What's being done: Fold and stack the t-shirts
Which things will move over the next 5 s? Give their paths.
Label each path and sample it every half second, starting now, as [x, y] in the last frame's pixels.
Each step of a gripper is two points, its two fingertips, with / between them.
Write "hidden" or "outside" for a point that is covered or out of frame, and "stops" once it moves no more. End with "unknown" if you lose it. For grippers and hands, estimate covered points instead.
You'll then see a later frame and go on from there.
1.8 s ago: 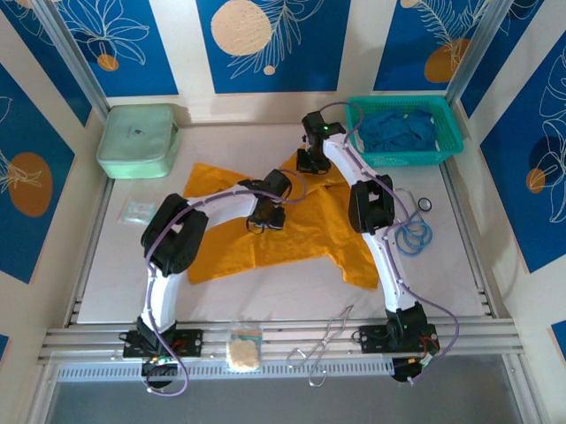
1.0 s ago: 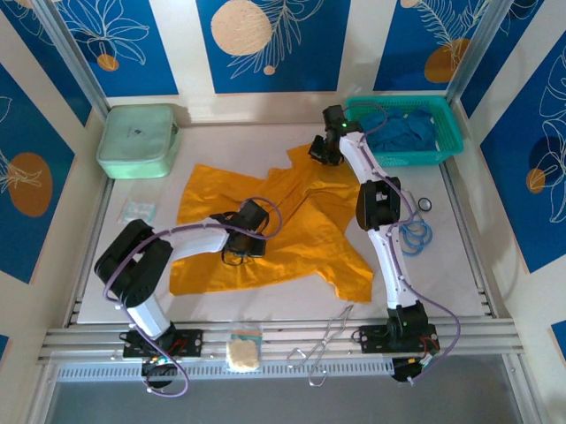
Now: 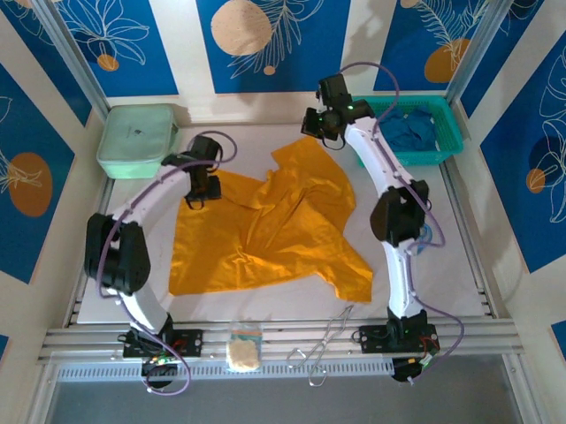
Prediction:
robot's left gripper: [199, 196]/[214, 195] [202, 176]/[208, 174] [206, 167]/[211, 165] [202, 169]/[207, 168] [195, 166]/[200, 164] [196, 153]/[202, 152] [210, 178]/[211, 178] [208, 169]/[210, 168] [207, 163]/[209, 162] [191, 147]/[206, 142] [201, 228]/[214, 224]
robot's right gripper: [308, 131]/[308, 131] [329, 185]/[329, 185] [341, 205]/[341, 205] [351, 208]/[351, 208] [364, 209]/[364, 209] [372, 213]/[372, 213] [366, 209]/[366, 209] [364, 207]/[364, 207] [362, 196]/[362, 196] [360, 194]/[369, 197] [358, 227]/[367, 230]

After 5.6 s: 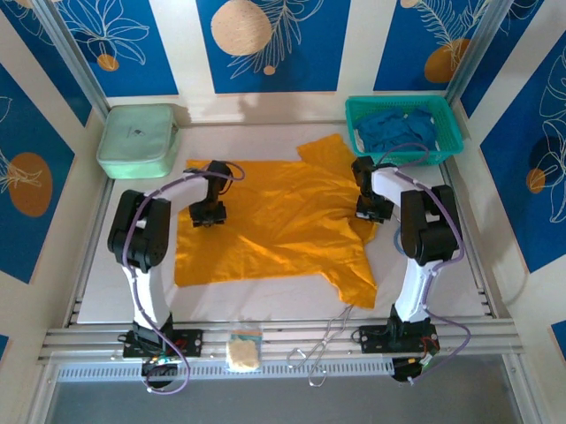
orange t-shirt: [280, 218] [280, 215] [280, 213] [280, 213] [280, 212] [280, 208] stops
robot's left gripper: [201, 225]/[213, 224] [200, 217]/[211, 218] [192, 208]/[209, 211] [189, 211]/[212, 213] [191, 222]/[211, 225] [190, 221]/[209, 224] [189, 215]/[213, 219] [184, 215]/[210, 218] [180, 218]/[207, 221] [182, 222]/[208, 227] [184, 223]/[210, 227]
robot's right gripper: [378, 221]/[378, 221] [385, 198]/[385, 198] [381, 202]/[393, 201] [372, 239]/[385, 243] [372, 235]/[372, 235] [390, 225]/[403, 225] [344, 252]/[358, 251] [331, 272]/[331, 272] [334, 263]/[334, 263] [348, 235]/[356, 235] [335, 256]/[349, 256]

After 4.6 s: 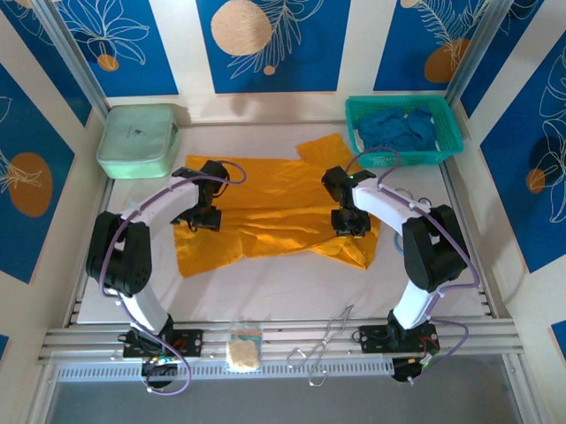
robot's left gripper: [182, 223]/[208, 228] [184, 223]/[210, 227] [184, 223]/[210, 227] [184, 223]/[211, 227] [185, 223]/[211, 227] [189, 220]/[215, 223] [187, 229]/[212, 232] [190, 234]/[215, 237] stops
robot's right gripper: [347, 235]/[356, 235] [335, 260]/[348, 260] [328, 250]/[340, 252] [334, 251]/[335, 251] [331, 258]/[331, 258] [304, 276]/[307, 276] [320, 262]/[327, 264] [345, 283]/[345, 283] [333, 283]/[333, 283] [333, 284]/[333, 284] [329, 289]/[329, 289]

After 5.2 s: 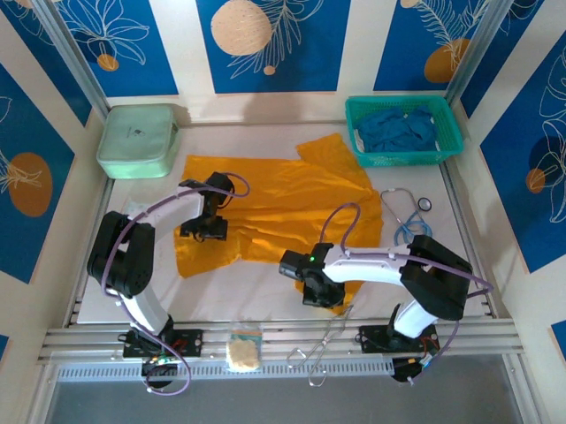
robot's left gripper: [192, 234]/[216, 237] [193, 234]/[217, 236] [192, 245]/[207, 247] [182, 251]/[199, 254] [182, 246]/[205, 251] [181, 229]/[202, 230] [188, 253]/[203, 255] [190, 236]/[203, 238] [189, 223]/[202, 225] [191, 175]/[207, 176] [204, 190]/[216, 191]
robot's right gripper: [327, 302]/[327, 302] [327, 282]/[327, 282] [376, 243]/[376, 243] [376, 249]/[376, 249] [386, 271]/[386, 271] [384, 248]/[384, 248] [354, 278]/[354, 278] [356, 259]/[356, 259] [354, 237]/[354, 237] [337, 182]/[337, 182] [332, 185]/[332, 185]

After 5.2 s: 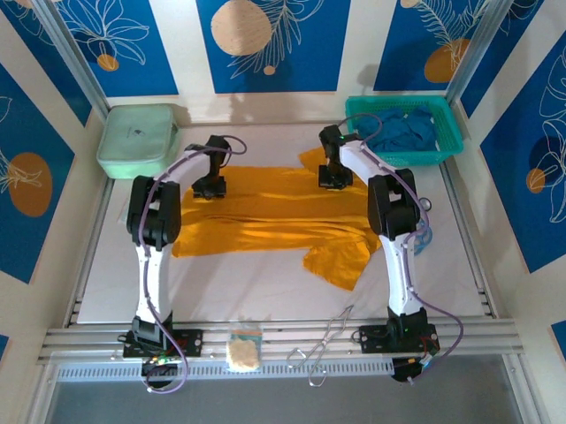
orange t-shirt: [287, 212] [285, 223] [285, 227] stops
robot's left gripper: [202, 198]/[214, 198] [198, 218]/[211, 217] [190, 208]/[207, 207] [177, 181]/[191, 180] [177, 192]/[189, 191] [177, 193]/[187, 192] [180, 193]/[188, 192] [189, 192]/[189, 192] [188, 193]/[189, 193] [185, 193]/[185, 193] [183, 197]/[183, 197]
robot's right gripper: [333, 189]/[333, 189] [333, 207]/[333, 207] [335, 209]/[335, 209] [334, 206]/[341, 207] [335, 218]/[342, 219] [334, 221]/[341, 222] [334, 222]/[340, 223] [337, 209]/[346, 211] [332, 179]/[341, 180] [335, 189]/[335, 189] [312, 205]/[317, 205]

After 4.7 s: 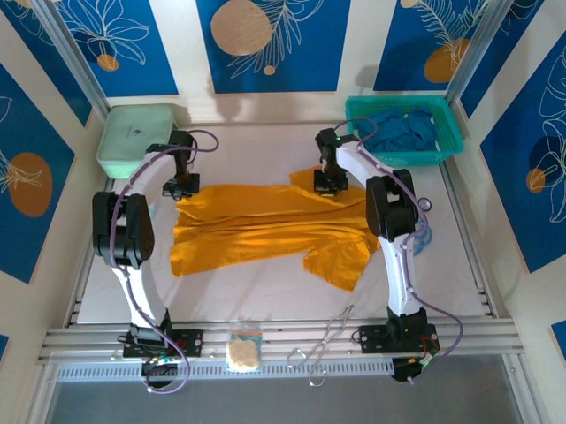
robot's left gripper: [184, 195]/[185, 195] [183, 195]/[184, 195] [186, 193]/[187, 193] [188, 193]/[189, 193] [189, 194]/[190, 194] [191, 196]/[192, 196] [195, 197]/[195, 197] stops
robot's right gripper: [326, 196]/[326, 196] [313, 194]/[320, 194] [324, 169]/[335, 169] [322, 178]/[331, 178] [324, 179]/[329, 179] [323, 179]/[330, 179] [318, 168]/[327, 168] [321, 173]/[330, 172] [321, 174]/[329, 173] [322, 177]/[330, 177] [323, 178]/[331, 178]

